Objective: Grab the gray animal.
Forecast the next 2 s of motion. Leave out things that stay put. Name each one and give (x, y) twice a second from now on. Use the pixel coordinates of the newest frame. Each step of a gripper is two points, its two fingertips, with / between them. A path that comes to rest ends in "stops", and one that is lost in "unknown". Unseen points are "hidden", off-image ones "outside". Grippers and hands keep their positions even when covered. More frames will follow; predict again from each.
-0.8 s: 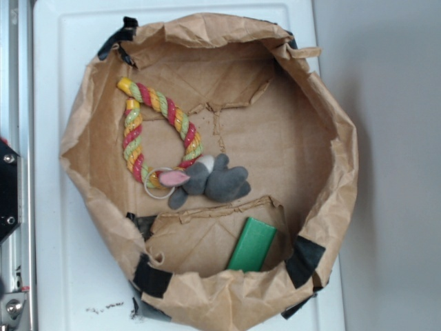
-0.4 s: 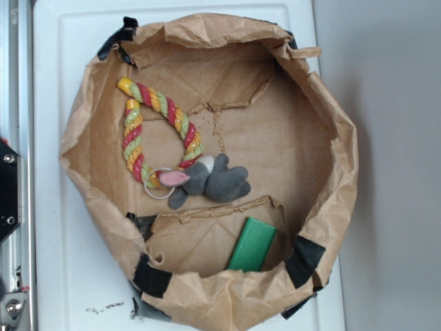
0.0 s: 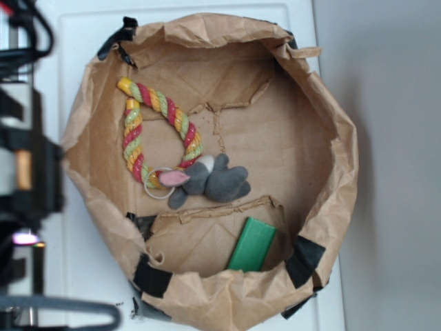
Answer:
robot's right gripper: (51, 170)/(38, 284) (144, 164)/(135, 260) (220, 176)/(215, 253) (229, 166)/(224, 230) (223, 176)/(220, 220)

